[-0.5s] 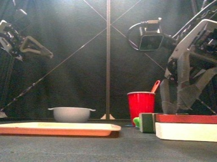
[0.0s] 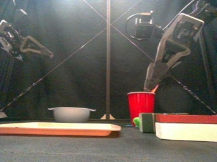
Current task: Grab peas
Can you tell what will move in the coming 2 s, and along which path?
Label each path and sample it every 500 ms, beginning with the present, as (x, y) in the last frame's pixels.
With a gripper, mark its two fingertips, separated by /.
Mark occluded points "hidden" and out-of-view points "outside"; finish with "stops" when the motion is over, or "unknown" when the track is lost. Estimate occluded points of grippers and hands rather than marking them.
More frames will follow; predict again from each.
right gripper: (145, 90)/(149, 91) (147, 100)/(149, 101) (151, 108)/(154, 109) (154, 116)/(158, 117) (157, 122)/(161, 123)

